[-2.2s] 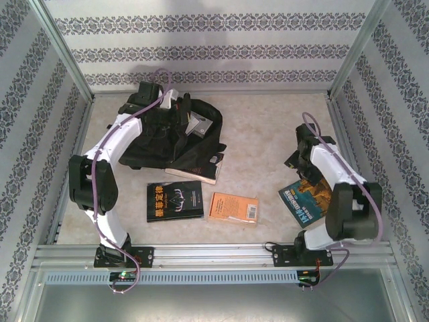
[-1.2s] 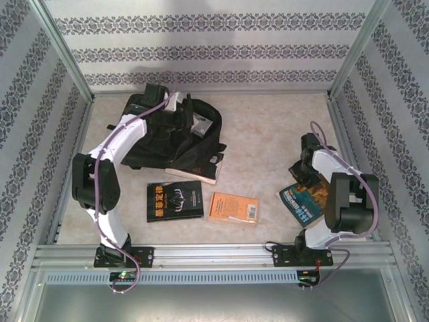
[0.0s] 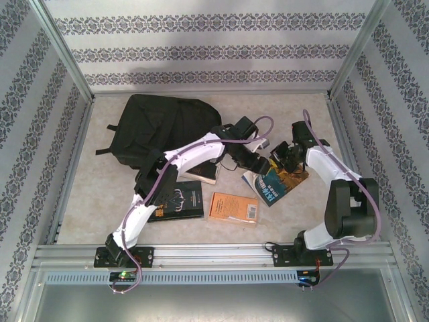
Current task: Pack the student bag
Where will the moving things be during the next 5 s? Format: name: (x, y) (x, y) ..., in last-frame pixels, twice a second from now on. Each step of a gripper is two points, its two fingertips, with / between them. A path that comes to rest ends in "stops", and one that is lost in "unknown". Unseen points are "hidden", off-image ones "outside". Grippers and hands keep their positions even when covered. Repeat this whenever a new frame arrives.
teal and orange geography book: (276, 178) (276, 178) (280, 177) (277, 163) (278, 158) (276, 152) (270, 138) (266, 128) (261, 120) (256, 113) (251, 115)
robot's left gripper: (255, 170)/(267, 174) (262, 171)/(265, 173) (265, 168)/(265, 168) (264, 158)/(264, 157) (265, 151)/(265, 151) (255, 159)/(262, 153) (243, 149)/(253, 140) (241, 141)/(247, 128) (247, 120)/(246, 102) (242, 113)/(241, 107) (241, 111)/(241, 106)
robot's right gripper: (271, 161)/(272, 161) (270, 161)/(271, 161) (280, 148)/(289, 161) (288, 166)/(296, 187) (285, 166)/(287, 182) (287, 163)/(287, 165) (283, 143)/(284, 145) (277, 124)/(277, 125) (267, 112)/(267, 114) (267, 116)/(267, 118) (265, 124)/(265, 126)

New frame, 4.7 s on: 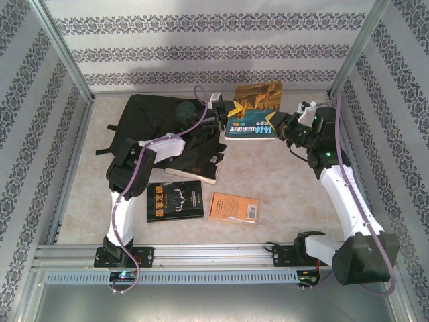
teal and orange geography book: (254, 111) (250, 117) (247, 118) (239, 99) (236, 95) (237, 98) (253, 109) (277, 129) (276, 133) (275, 135) (259, 132)
robot's left gripper: (243, 113)/(242, 107) (240, 114)/(240, 109) (235, 115)/(235, 114) (225, 98)/(225, 96) (223, 96)/(223, 94) (221, 96)/(221, 94) (209, 103)/(216, 95) (205, 123)/(220, 122) (200, 132)/(214, 135) (205, 129)/(209, 130) (198, 115)/(198, 115)
robot's right gripper: (266, 118)/(267, 120) (265, 127)/(266, 128) (265, 124)/(270, 134) (255, 122)/(260, 135) (246, 109)/(250, 120) (245, 102)/(246, 104) (272, 111)/(273, 113) (285, 132)/(287, 134) (284, 135)/(285, 136) (283, 136)/(284, 137) (269, 132)/(270, 134)

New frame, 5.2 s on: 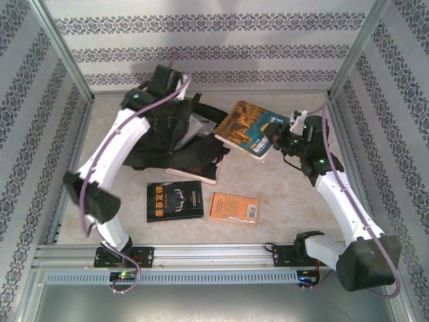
black backpack: (171, 135) (169, 139) (168, 141) (166, 140) (161, 137) (153, 131) (157, 133) stops
teal and orange geography book: (251, 129) (221, 138) (201, 140) (181, 135) (159, 132) (147, 131) hidden hidden hidden hidden hidden
orange paperback book: (234, 208) (234, 208) (234, 208) (234, 208) (234, 208) (234, 208) (234, 208) (234, 208) (234, 208) (240, 206) (243, 207)
robot's left gripper: (188, 109)/(189, 109) (171, 114)/(172, 114) (170, 113)/(170, 113) (172, 111)/(172, 111) (170, 106)/(170, 106) (139, 98)/(139, 98) (152, 108)/(153, 107) (184, 155)/(197, 154) (209, 221)/(211, 223) (217, 218)/(219, 220) (217, 206)/(221, 208)
robot's right gripper: (262, 129)/(263, 130) (231, 132)/(231, 134) (214, 139)/(215, 141) (196, 130)/(197, 132) (168, 122)/(176, 131) (189, 112)/(202, 119) (221, 164)/(238, 166) (233, 184)/(251, 187) (230, 179)/(245, 185) (234, 186)/(249, 192) (240, 197)/(255, 203)

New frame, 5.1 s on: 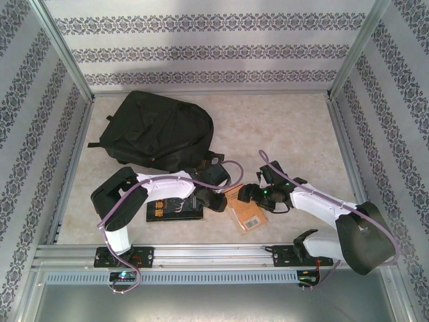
orange paperback book: (243, 208) (243, 208) (243, 208) (243, 207) (243, 206) (243, 205) (245, 188) (244, 189) (244, 190) (242, 190) (241, 183)
robot's left gripper: (217, 205)/(222, 208) (217, 204)/(228, 206) (213, 201)/(224, 199) (223, 199)/(232, 195) (228, 196)/(232, 194) (231, 193)/(232, 192) (230, 173)/(231, 173) (230, 174)/(230, 173) (224, 176)/(232, 175) (234, 178)/(236, 178) (232, 172)/(233, 172)
robot's right gripper: (240, 199)/(255, 205) (242, 197)/(255, 204) (244, 199)/(255, 208) (245, 201)/(254, 208) (247, 203)/(254, 208) (247, 200)/(258, 207) (245, 183)/(255, 188) (242, 183)/(243, 184) (242, 184)/(242, 185) (239, 185)/(240, 185) (243, 180)/(249, 180)

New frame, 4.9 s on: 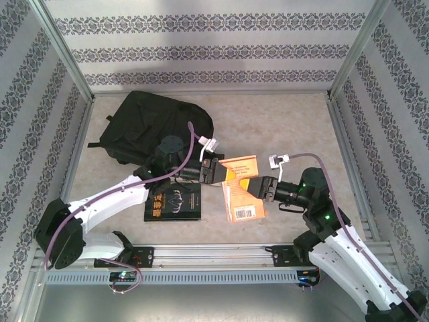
orange paperback book: (242, 188) (237, 161) (234, 148) (238, 149) (248, 152) (257, 156) (256, 154) (249, 153) (220, 140) (193, 135) (168, 130)
robot's left gripper: (234, 176)/(235, 176) (223, 152)/(224, 151) (219, 144)/(220, 142) (219, 146)/(222, 143) (205, 121)/(221, 123) (194, 132)/(208, 138) (191, 136)/(201, 140) (194, 135)/(194, 135) (170, 116)/(170, 116) (161, 112)/(162, 112) (157, 109)/(158, 109)
robot's right gripper: (240, 182)/(243, 182) (250, 168)/(252, 172) (243, 161)/(242, 165) (244, 162)/(244, 163) (257, 168)/(259, 169) (262, 164)/(264, 166) (261, 162)/(263, 164) (259, 164)/(261, 166) (230, 144)/(232, 146) (194, 132)/(196, 135) (168, 132)/(170, 135)

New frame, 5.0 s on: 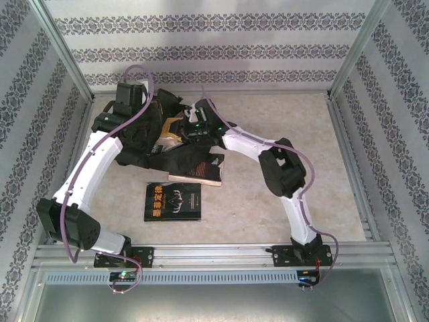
black backpack: (157, 134) (147, 133) stops
orange paperback book: (168, 130) (145, 135) (144, 140) hidden hidden hidden hidden hidden hidden hidden hidden
robot's left gripper: (157, 109)/(158, 109) (156, 108)/(156, 108) (156, 110)/(157, 110) (163, 138)/(174, 133) (141, 188)/(158, 176) (141, 202)/(155, 190) (147, 201)/(158, 193) (149, 201)/(159, 193) (147, 191)/(162, 181) (150, 215)/(161, 200) (155, 207)/(160, 197)
robot's right gripper: (168, 132)/(170, 135) (146, 126)/(158, 136) (174, 125)/(190, 130) (207, 162)/(218, 162) (189, 183)/(199, 181) (192, 187)/(203, 187) (189, 189)/(198, 191) (194, 192)/(201, 194) (203, 195)/(205, 195) (207, 196)/(208, 197) (203, 196)/(203, 197)

